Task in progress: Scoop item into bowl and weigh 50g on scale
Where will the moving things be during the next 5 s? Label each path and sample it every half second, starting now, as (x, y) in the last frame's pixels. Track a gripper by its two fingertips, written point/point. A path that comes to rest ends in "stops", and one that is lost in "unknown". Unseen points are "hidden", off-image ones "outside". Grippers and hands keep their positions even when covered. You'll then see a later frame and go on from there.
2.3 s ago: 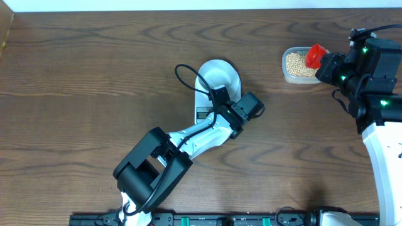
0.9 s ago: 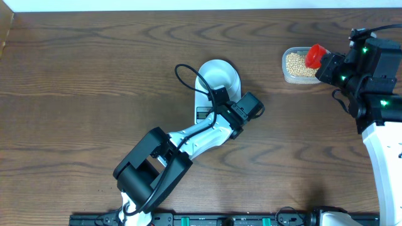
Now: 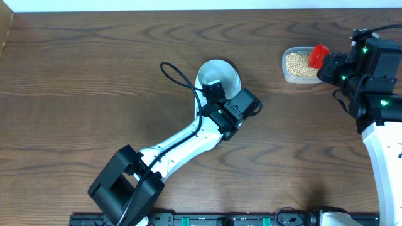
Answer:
red measuring scoop: (320, 57) (329, 58) (347, 56) (357, 62) (357, 58) (352, 58) (343, 57) (337, 61) (335, 63) stops
robot's left gripper: (218, 110)/(219, 110) (189, 103)/(190, 102) (131, 86)/(132, 86) (142, 89)/(143, 89) (158, 92)/(159, 92) (164, 93)/(165, 92) (183, 94)/(184, 94) (207, 104)/(208, 104) (221, 113)/(222, 113) (223, 115)/(224, 116) (225, 115)/(225, 115)
robot's right gripper: (326, 58)/(326, 58) (334, 58)/(334, 58) (351, 57)/(351, 57) (361, 61)/(361, 61) (361, 57)/(361, 57) (356, 58)/(356, 58) (349, 56)/(349, 56) (344, 60)/(344, 60) (342, 62)/(342, 62) stops

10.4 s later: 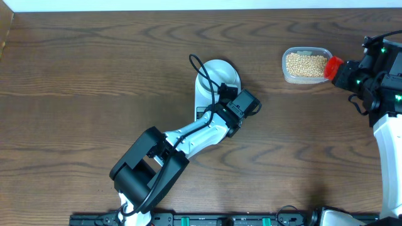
red measuring scoop: (335, 68) (335, 68) (335, 68) (335, 68) (335, 68) (335, 67) (337, 67) (339, 65) (342, 60) (340, 60) (338, 60)
robot's left gripper: (222, 113)/(223, 113) (220, 114)/(221, 114) (220, 114)/(221, 114) (220, 114)/(221, 114) (220, 114)/(221, 114) (217, 117)/(218, 117) (188, 97)/(189, 97) (147, 87)/(148, 87) (144, 85)/(145, 85) (168, 102)/(169, 103) (160, 94)/(180, 112)
robot's right gripper: (341, 67)/(341, 67) (341, 67)/(341, 67) (341, 67)/(341, 67) (341, 67)/(341, 67) (341, 67)/(341, 67) (341, 66)/(341, 66) (341, 66)/(341, 66) (344, 62)/(344, 62) (346, 59)/(346, 59) stops

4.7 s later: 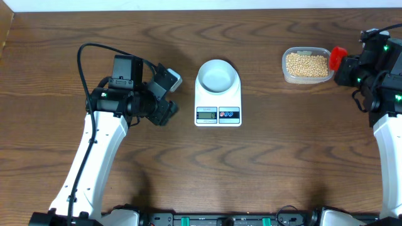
robot's left gripper: (162, 96)/(178, 110) (160, 94)/(180, 112) (170, 92)/(187, 113) (172, 83)/(187, 107) (170, 89)/(186, 111) (169, 92)/(185, 115) (168, 91)/(185, 114) (168, 89)/(185, 112) (168, 87)/(186, 110) stops

